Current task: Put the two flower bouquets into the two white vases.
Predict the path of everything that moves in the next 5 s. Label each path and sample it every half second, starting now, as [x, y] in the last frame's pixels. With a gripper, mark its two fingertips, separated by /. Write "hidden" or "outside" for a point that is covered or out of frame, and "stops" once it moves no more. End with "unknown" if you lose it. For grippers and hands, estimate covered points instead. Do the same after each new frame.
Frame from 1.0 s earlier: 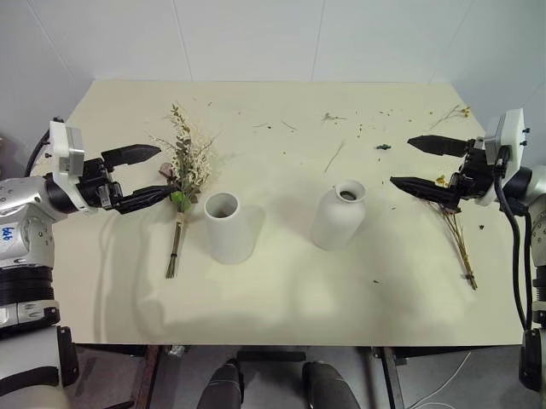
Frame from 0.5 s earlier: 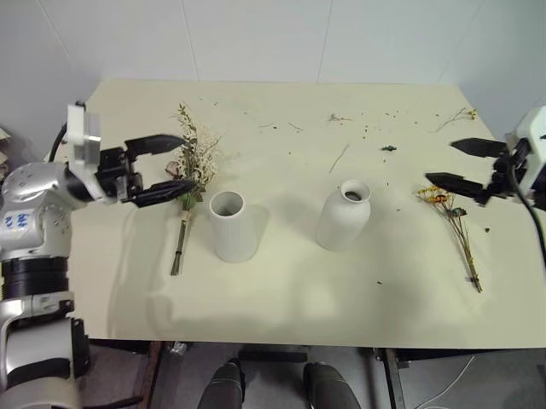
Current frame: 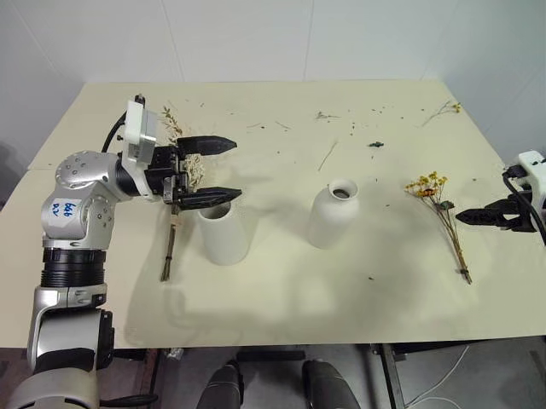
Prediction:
yellow sunflower bouquet: [443, 215] [443, 215] [438, 156] [422, 86] [395, 110] [367, 133] [355, 151] [354, 157] stops
pink rose bouquet with white sprigs: [178, 182] [178, 182] [178, 182] [179, 182] [182, 181] [184, 179] [184, 179] [184, 179] [195, 183] [206, 187] [191, 133]
left gripper: [237, 145]/[242, 192] [232, 141]/[240, 191] [232, 134]/[239, 184] [232, 130]/[239, 178] [230, 127]/[239, 173] [228, 124]/[238, 169] [206, 156]/[219, 186] [177, 216]/[191, 222] [181, 219]/[190, 224] [184, 222]/[189, 225] [189, 179]/[193, 182]
right gripper: [467, 214]/[456, 216] [447, 230]/[438, 236] [443, 179]/[437, 183] [421, 118]/[417, 122] [395, 132]/[389, 138] [369, 146]/[361, 154] [388, 159]/[376, 181] [415, 178]/[404, 219] [397, 178]/[390, 226] [379, 178]/[376, 233] [379, 176]/[373, 225]

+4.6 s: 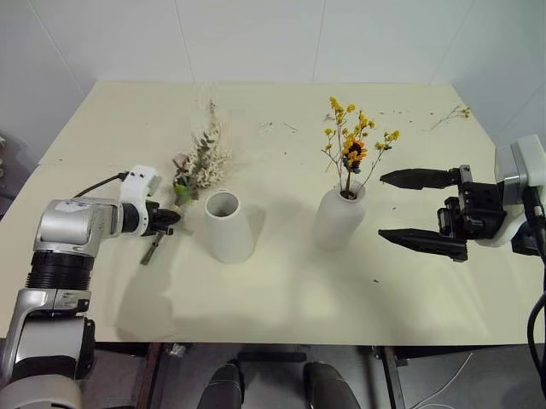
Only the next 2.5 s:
pink rose bouquet with white sprigs: [193, 176] [190, 123] [187, 70] [197, 75] [173, 100] [140, 118]
left gripper: [177, 215]/[181, 217] [192, 170]/[196, 173] [206, 125]/[212, 129] [229, 129]/[236, 136] [216, 144]/[232, 167] [187, 157]/[216, 199]
right gripper: [381, 179]/[378, 232] [378, 175]/[372, 223] [376, 172]/[366, 215] [375, 170]/[363, 209] stops

